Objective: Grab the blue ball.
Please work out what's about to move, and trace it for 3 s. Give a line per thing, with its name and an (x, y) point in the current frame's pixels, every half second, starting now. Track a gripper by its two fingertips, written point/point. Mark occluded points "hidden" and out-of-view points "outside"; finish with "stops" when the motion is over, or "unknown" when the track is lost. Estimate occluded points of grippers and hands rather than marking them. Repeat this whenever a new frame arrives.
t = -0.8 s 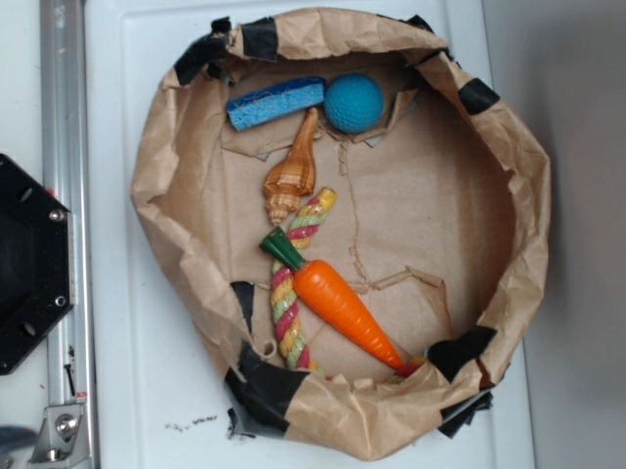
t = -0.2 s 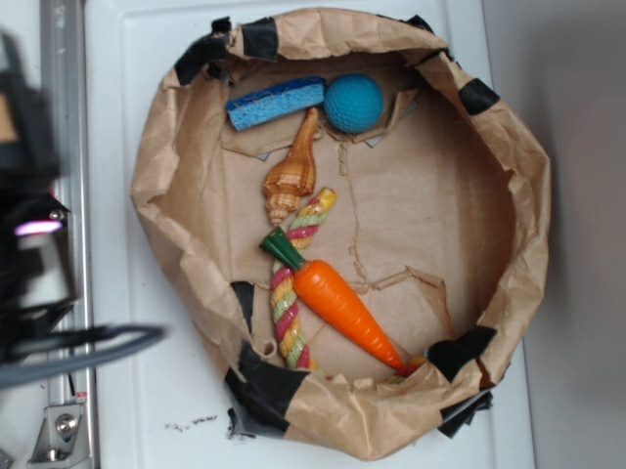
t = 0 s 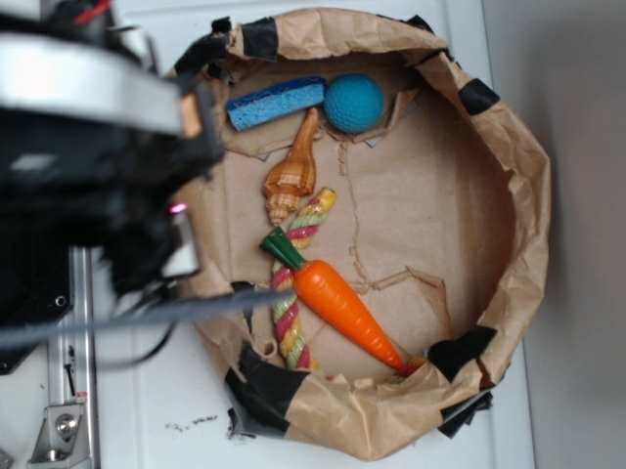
black robot gripper: (181, 132)/(161, 210) (297, 101)/(271, 158) (363, 86)/(335, 130) (355, 93)/(327, 137) (328, 98)/(318, 147) (349, 82)/(330, 125) (362, 73)/(337, 112)

